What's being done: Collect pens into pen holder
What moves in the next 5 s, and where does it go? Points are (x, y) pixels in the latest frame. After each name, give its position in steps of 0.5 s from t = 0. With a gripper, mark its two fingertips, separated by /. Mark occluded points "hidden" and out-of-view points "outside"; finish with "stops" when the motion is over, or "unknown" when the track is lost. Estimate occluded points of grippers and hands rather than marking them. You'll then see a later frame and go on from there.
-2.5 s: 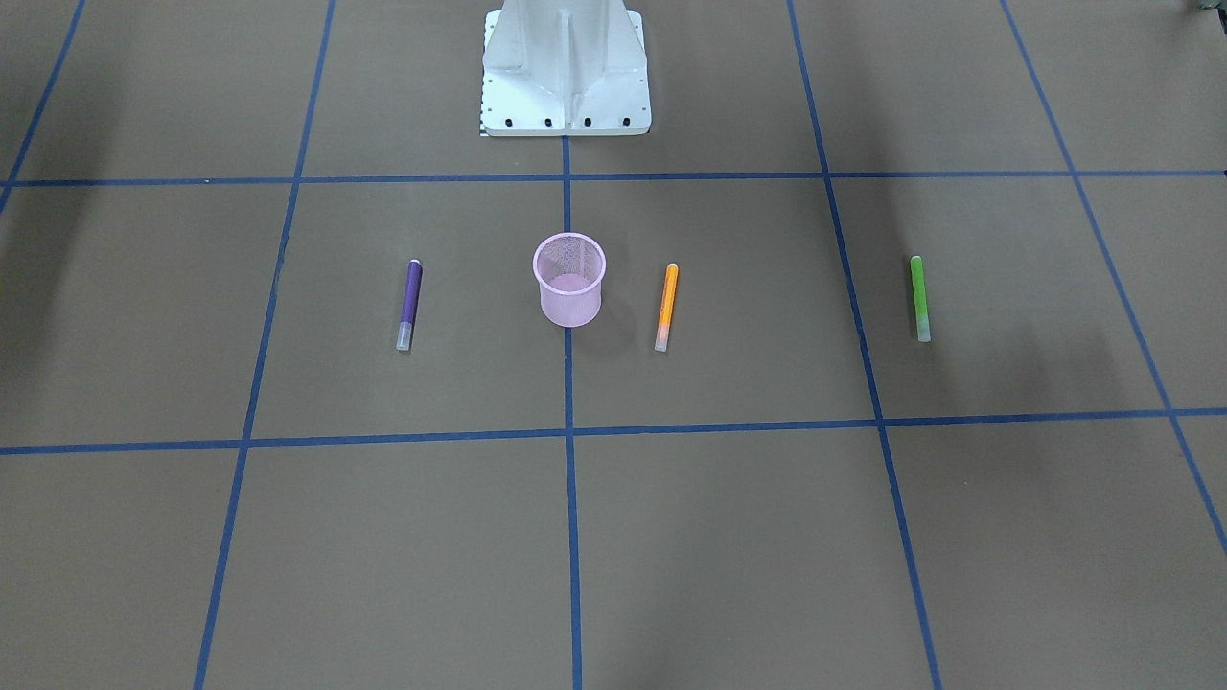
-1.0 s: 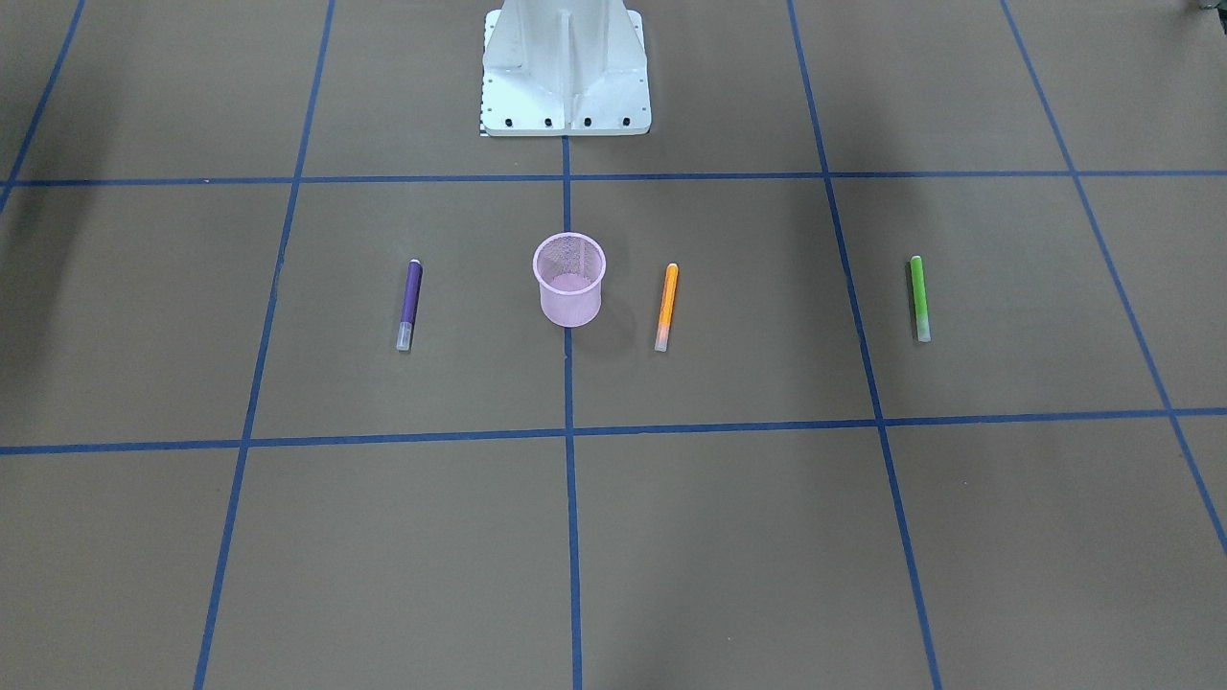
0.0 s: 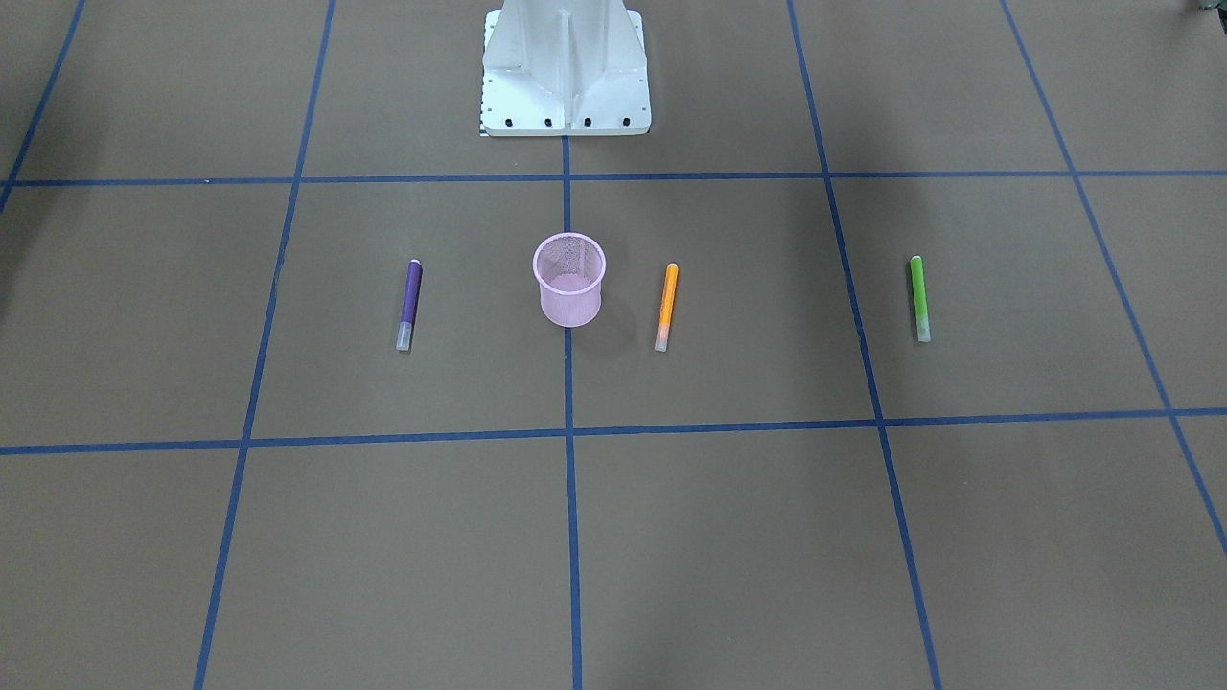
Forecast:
yellow pen: hidden hidden hidden hidden hidden hidden hidden hidden hidden (282, 332) (464, 268)
robot's left gripper: outside outside outside outside outside outside outside outside outside/(1196, 208) (1205, 267)/(1130, 221) (1141, 279)/(1073, 231)
robot's right gripper: outside outside outside outside outside outside outside outside (80, 383)/(65, 391) (278, 345)/(264, 355) (493, 275)/(480, 285)

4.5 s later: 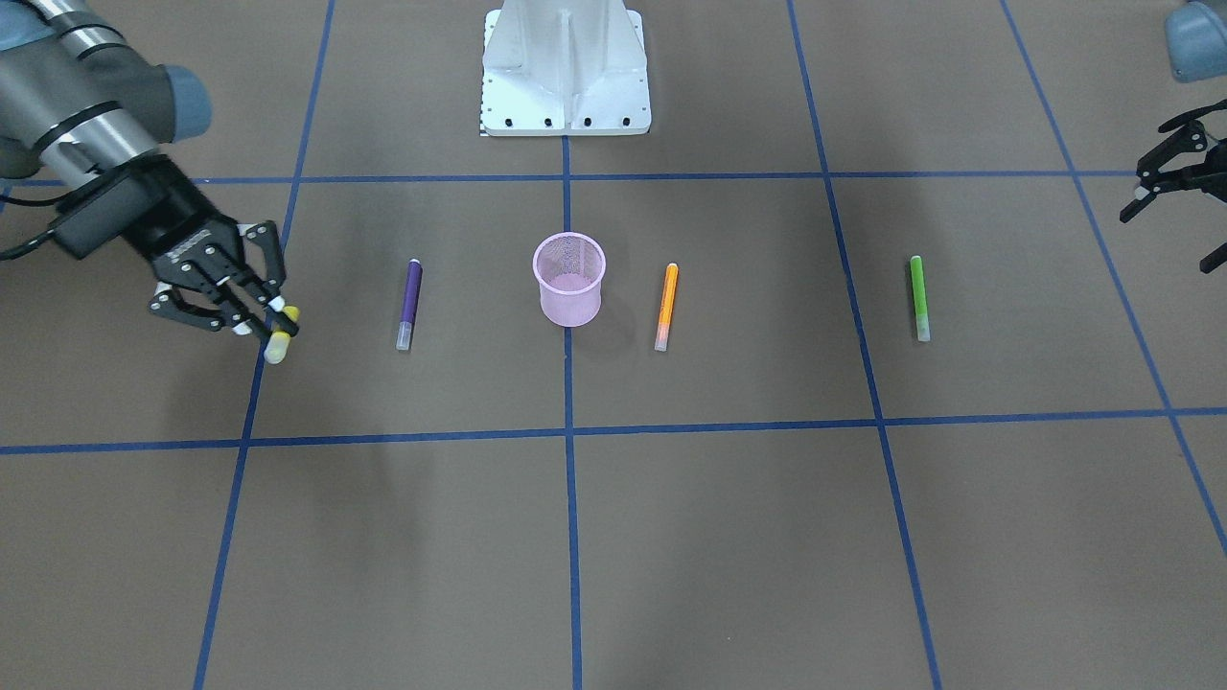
yellow pen: (282, 332) (477, 263) (533, 257) (572, 257) (581, 267) stops
robot's left gripper: (1200, 268)/(1125, 222) (1138, 280)/(1070, 232) (1119, 284)/(1054, 236) (1119, 286)/(1054, 239) (1116, 290)/(1052, 248) (1043, 308)/(978, 287) (982, 323)/(919, 308) (945, 330)/(901, 318) stops
robot's right gripper: (295, 340)/(281, 350) (502, 272)/(490, 281) (578, 255)/(567, 263) (601, 233)/(572, 253) (601, 238)/(536, 281) (470, 331)/(392, 361) (250, 369)/(162, 395) (106, 364)/(11, 395) (93, 362)/outside stops

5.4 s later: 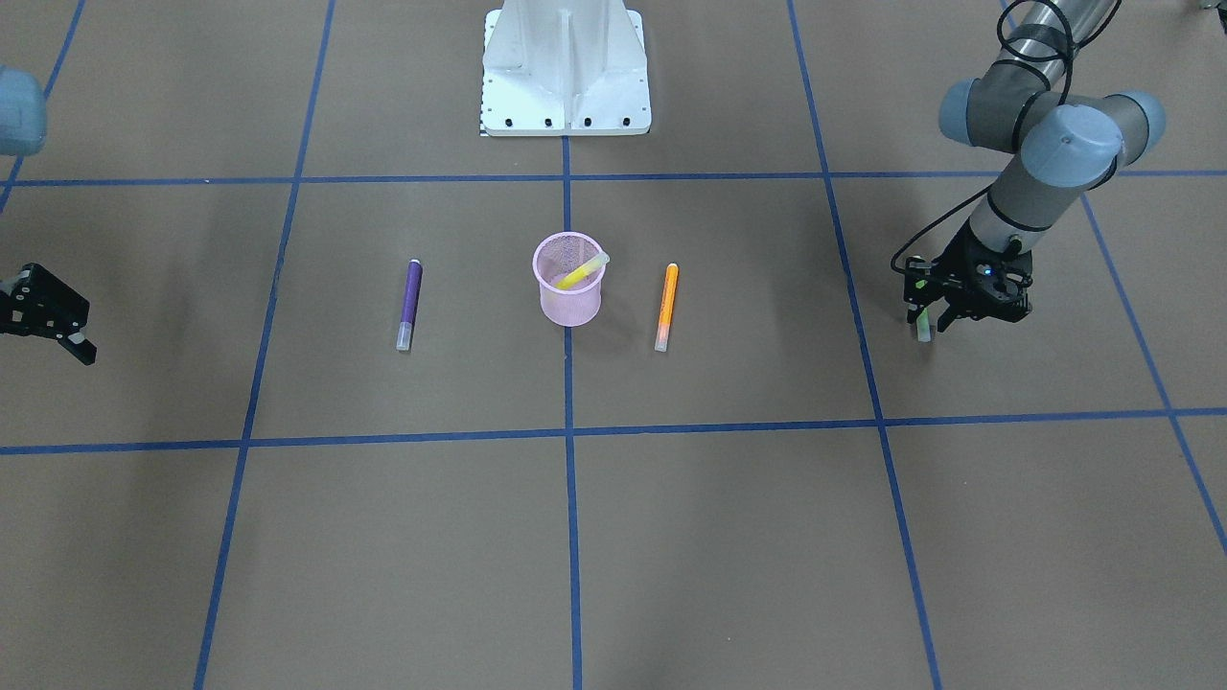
green pen: (920, 299) (920, 299) (920, 299) (920, 303) (815, 274) (707, 245) (598, 223) (580, 243) (567, 265) (559, 276) (559, 276)
robot's left gripper: (938, 328)/(910, 320) (936, 326)/(910, 319) (931, 324)/(907, 317) (921, 321)/(910, 317) (871, 319)/(860, 313) (728, 278)/(718, 267) (582, 235)/(573, 222) (564, 251)/(556, 239) (548, 245)/(540, 233) (571, 262)/(532, 203) (580, 276)/(535, 217)
robot's right gripper: (90, 361)/outside (88, 360)/outside (87, 361)/outside (88, 360)/outside (88, 359)/outside (88, 361)/outside (90, 362)/outside (90, 363)/outside (90, 363)/outside (92, 362)/outside (148, 366)/(57, 392)

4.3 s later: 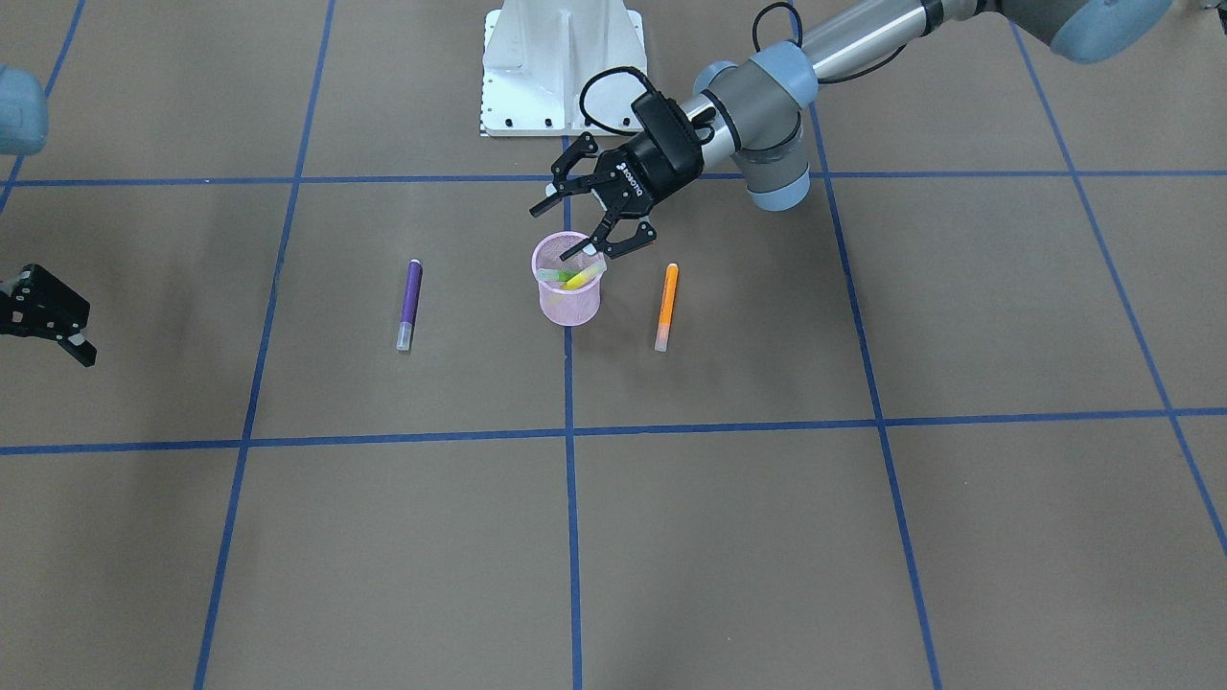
robot's left gripper: (555, 253)/(534, 222) (577, 269)/(534, 207) (589, 283)/(541, 227) (671, 297)/(612, 251) (779, 276)/(711, 236) (790, 266)/(721, 225) stops
robot's right gripper: (90, 363)/outside (103, 362)/(8, 392) (204, 369)/(116, 390) (302, 350)/(222, 362) (376, 328)/(304, 330) (410, 304)/(342, 306) (419, 297)/(353, 297) (428, 309)/(366, 310) (421, 316)/(384, 316) stops

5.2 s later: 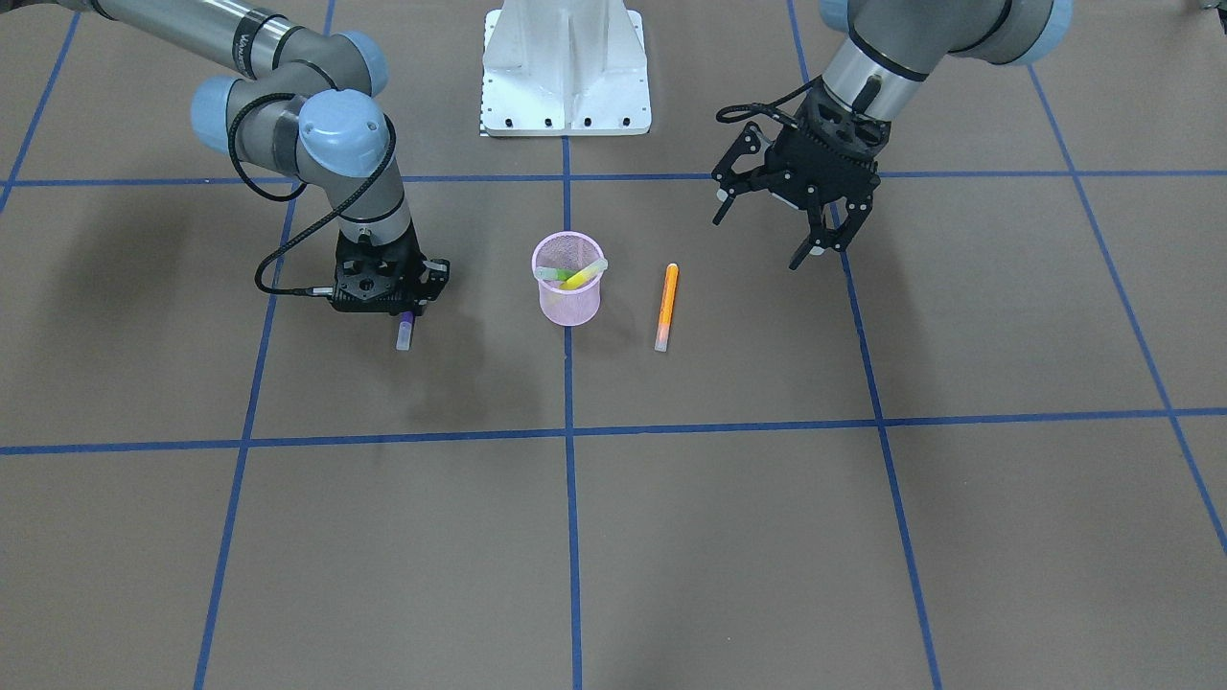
purple pen: (408, 305) (413, 311) (418, 317) (457, 304) (514, 273) (556, 252) stops
robot's left gripper: (789, 264)/(721, 223) (789, 265)/(721, 224) (788, 267)/(719, 226) (781, 277)/(714, 237) (781, 280)/(714, 240) (781, 279)/(714, 240) (780, 278)/(713, 239) (777, 280)/(711, 242) (758, 285)/(695, 252) (704, 301)/(647, 272) (685, 313)/(649, 296)
robot's right gripper: (419, 313)/(394, 313) (417, 310)/(405, 310) (416, 322)/(403, 322) (477, 303)/(463, 304) (550, 263)/(536, 265) (566, 257)/(553, 258) (578, 255)/(542, 259) (580, 250)/(504, 259) (486, 298)/(403, 302) (340, 328)/(247, 342) (298, 331)/(204, 348)

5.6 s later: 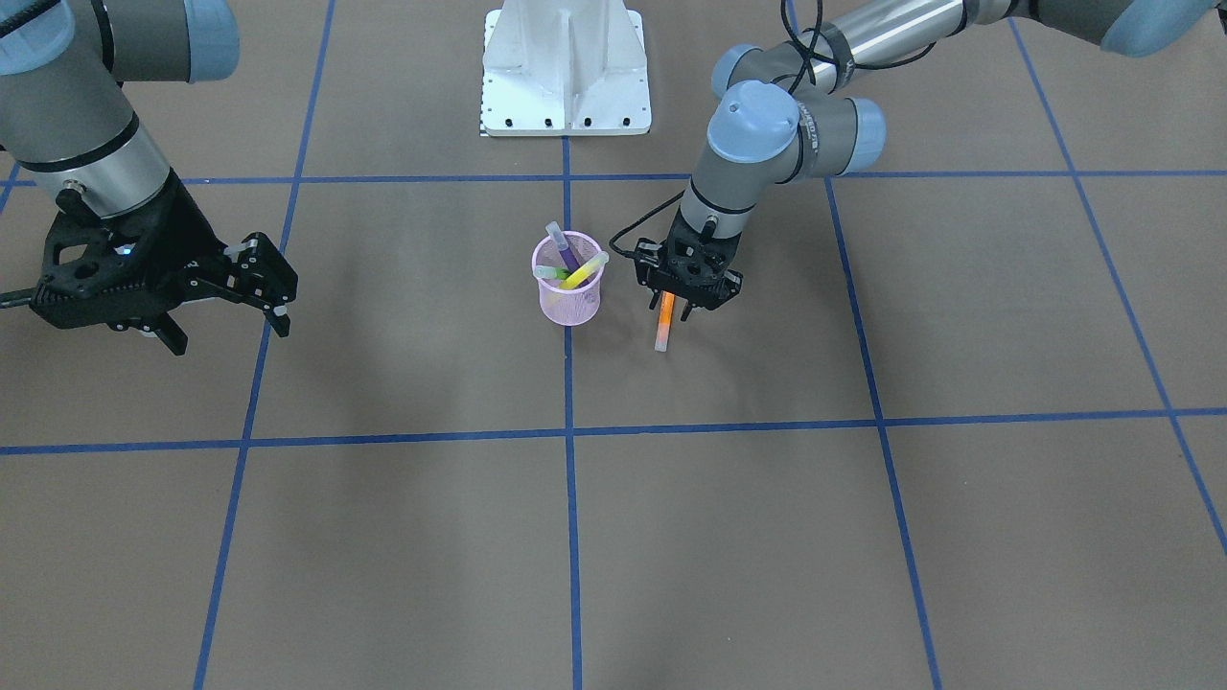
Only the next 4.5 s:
orange pen: (665, 307) (664, 308) (658, 306) (649, 301) (618, 286) (573, 265) (562, 267) (556, 270) stops
robot's left gripper: (683, 317)/(654, 305) (675, 318)/(646, 310) (663, 316)/(649, 311) (659, 314)/(648, 310) (619, 287)/(607, 280) (567, 287)/(557, 277) (556, 284)/(547, 275) (554, 278)/(544, 268) (569, 287)/(537, 253) (572, 285)/(531, 239)
robot's right gripper: (285, 332)/(190, 350) (284, 332)/(189, 349) (284, 332)/(189, 349) (283, 332)/(189, 349) (283, 332)/(187, 349) (281, 333)/(185, 350) (279, 333)/(184, 350) (277, 334)/(182, 351) (274, 335)/(178, 352) (249, 338)/(150, 356)

